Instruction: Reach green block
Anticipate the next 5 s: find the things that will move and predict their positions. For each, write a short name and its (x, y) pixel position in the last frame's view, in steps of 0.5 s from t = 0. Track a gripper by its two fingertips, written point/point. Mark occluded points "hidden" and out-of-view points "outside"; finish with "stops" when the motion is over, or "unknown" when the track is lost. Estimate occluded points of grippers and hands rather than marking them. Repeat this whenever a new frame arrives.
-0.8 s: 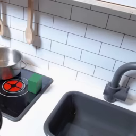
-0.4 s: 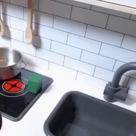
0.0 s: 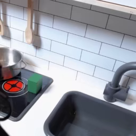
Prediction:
black robot gripper: outside outside (0, 110)/(13, 121) (0, 105)/(17, 115) (0, 96)/(22, 106) (0, 90)/(24, 99) (4, 85)/(28, 94) (9, 80)/(32, 88) (13, 79)/(35, 86) (16, 78)/(38, 84) (19, 78)/(39, 84)

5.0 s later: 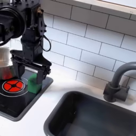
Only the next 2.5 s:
black robot gripper: (19, 78)/(39, 84) (20, 79)/(40, 85) (21, 80)/(41, 87) (22, 82)/(41, 89) (23, 84)/(42, 92) (24, 87)/(42, 94)

